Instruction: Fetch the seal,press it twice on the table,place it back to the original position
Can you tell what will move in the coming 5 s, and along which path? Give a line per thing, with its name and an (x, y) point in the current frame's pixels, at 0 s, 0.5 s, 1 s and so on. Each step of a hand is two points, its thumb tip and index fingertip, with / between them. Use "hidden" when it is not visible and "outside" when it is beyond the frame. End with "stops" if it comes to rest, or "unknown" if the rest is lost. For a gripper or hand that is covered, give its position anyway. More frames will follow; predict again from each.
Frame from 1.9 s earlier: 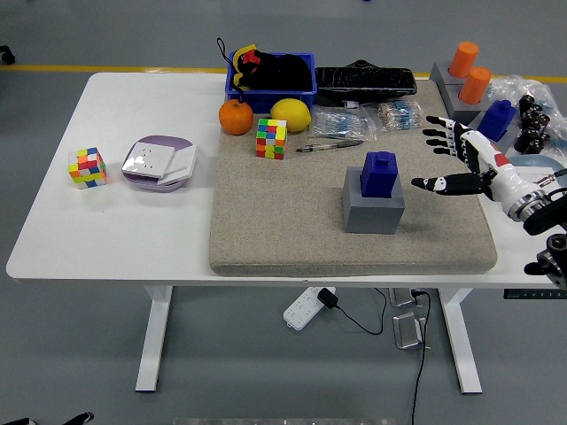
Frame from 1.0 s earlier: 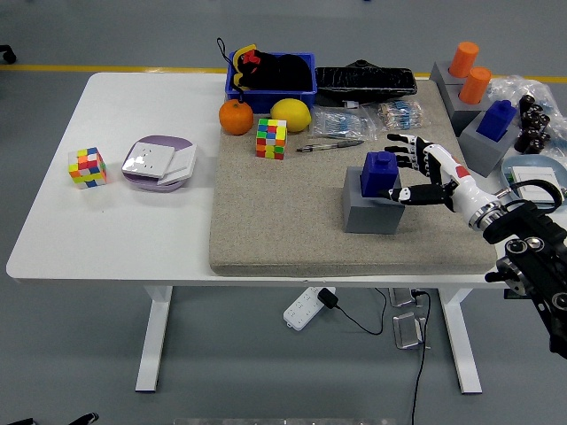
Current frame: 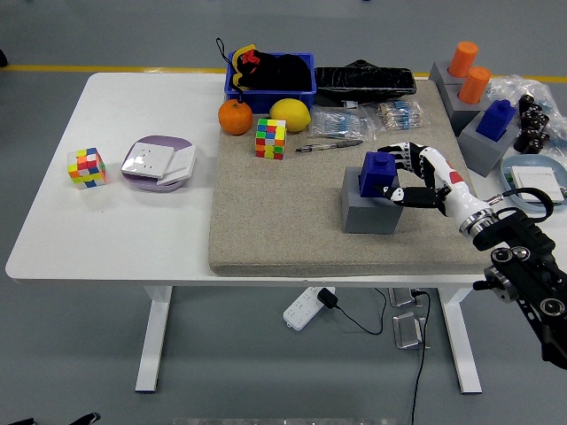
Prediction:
blue block seal: (377, 174) (383, 162) (437, 154) (442, 207) (439, 202) (422, 153) (386, 163) (379, 169) (377, 174) stops
right robot hand: (376, 189)/(378, 150) (382, 174)/(385, 135) (436, 168)/(442, 127) (442, 219)/(447, 183) (437, 215)/(445, 179) (421, 169)/(427, 128) (387, 179)/(388, 138) (379, 183)/(379, 144) (376, 186)/(375, 149) stops

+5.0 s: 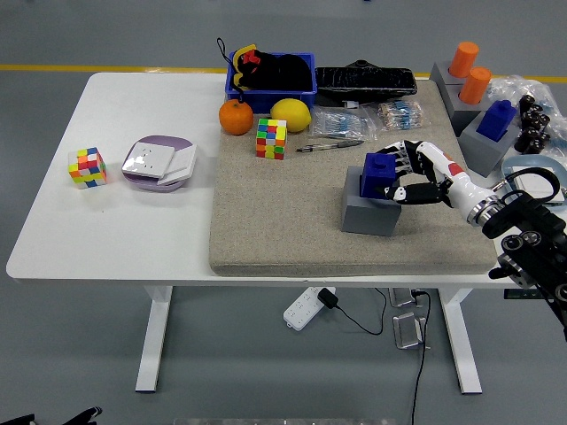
right robot hand: (376, 189)/(375, 153) (374, 190)/(371, 153) (371, 197)/(373, 141) (384, 196)/(389, 140) (424, 186)/(441, 133) (477, 184)/(501, 135) (507, 176)/(526, 128) (511, 175)/(543, 127) (516, 173)/(548, 128) stops

